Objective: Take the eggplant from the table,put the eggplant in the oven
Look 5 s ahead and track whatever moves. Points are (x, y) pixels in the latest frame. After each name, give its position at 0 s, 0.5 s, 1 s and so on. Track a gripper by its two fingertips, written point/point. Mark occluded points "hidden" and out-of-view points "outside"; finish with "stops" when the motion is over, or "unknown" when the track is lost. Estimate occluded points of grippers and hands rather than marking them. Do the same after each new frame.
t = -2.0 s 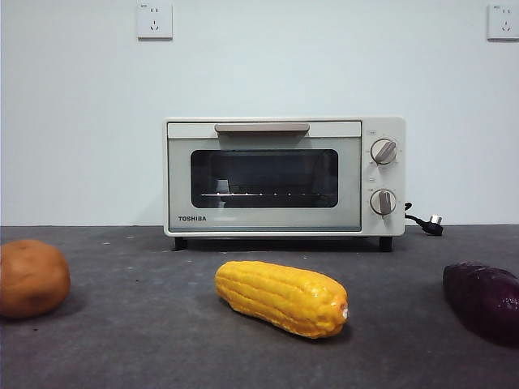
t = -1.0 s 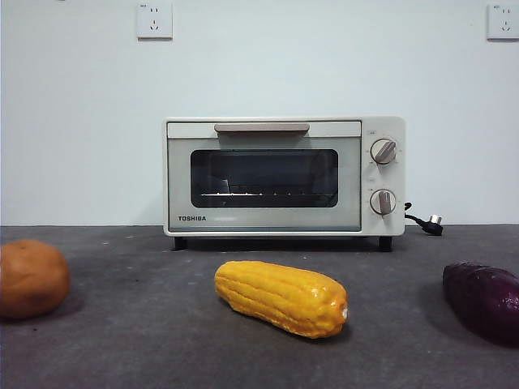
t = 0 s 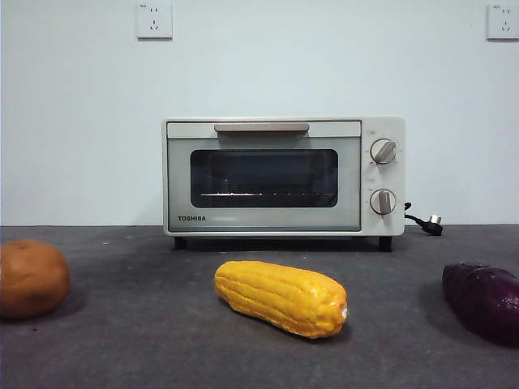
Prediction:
left gripper: outside outside outside outside outside (220, 55)/(220, 53) (229, 97)/(229, 95) (230, 107)/(230, 105) (232, 121)/(232, 119) (236, 122)/(236, 119) (253, 126)/(253, 124)

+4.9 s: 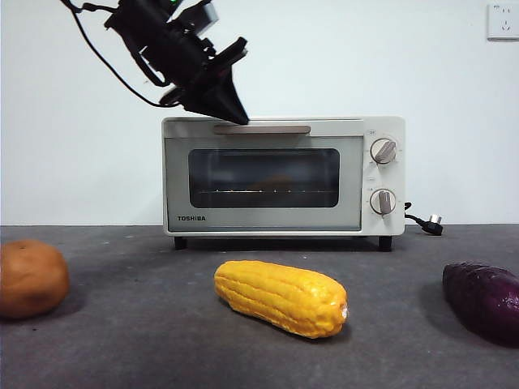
purple eggplant: (489, 303) (489, 303) (489, 303) (489, 303) (489, 303) (489, 303) (489, 303) (489, 303) (487, 303) (457, 227) (360, 140)
oven door with glass window: (264, 175) (264, 179) (263, 234) stops
left gripper: (247, 123)/(247, 121) (281, 138)/(281, 136) (317, 147)/(318, 143) (286, 106)/(286, 102) outside outside outside outside outside outside outside
right gripper: outside outside outside outside outside outside (457, 194)/(517, 227) (445, 263)/(517, 287) (462, 311)/(517, 319) (450, 230)/(495, 243) (346, 130)/(389, 158)

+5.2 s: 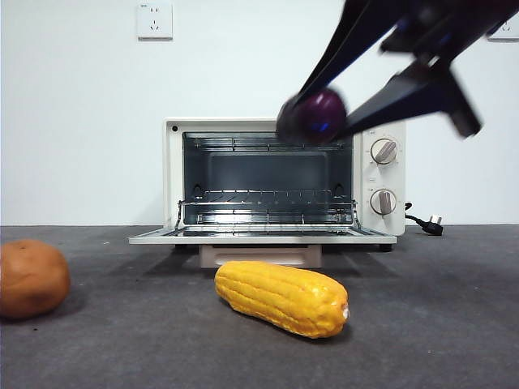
purple eggplant: (313, 117) (236, 145) (273, 170) (305, 162) (301, 180) (297, 184) stops
right gripper: (294, 104)/(336, 138) (218, 137)/(246, 161) (255, 166)/(276, 184) (282, 166)/(300, 179) (277, 162)/(308, 181) (283, 139)/(322, 157) (320, 40)/(364, 59) outside outside outside outside

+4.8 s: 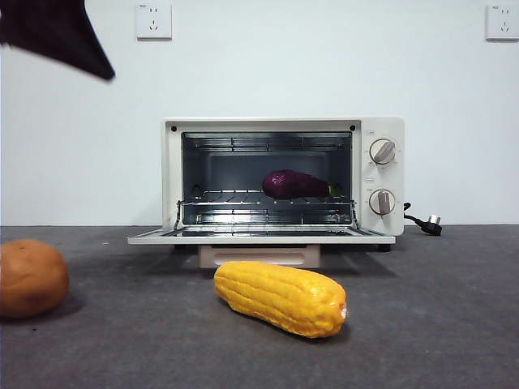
purple eggplant: (296, 184) (296, 184) (296, 184) (296, 184) (296, 183) (295, 177) (294, 175) (292, 174) (289, 179) stops
oven door with glass window: (263, 237) (263, 237) (263, 237) (263, 237) (263, 233) (263, 212) (263, 191) (263, 178) stops
left gripper: (112, 78)/(112, 75) (95, 169)/(95, 166) (119, 245)/(119, 242) (144, 264)/(143, 261) (150, 256)/(149, 254) (156, 224)/(155, 223) (164, 192)/(163, 190) (170, 164)/(169, 163) (166, 161)/(165, 160) (169, 145)/(168, 143) (154, 75)/(152, 73)

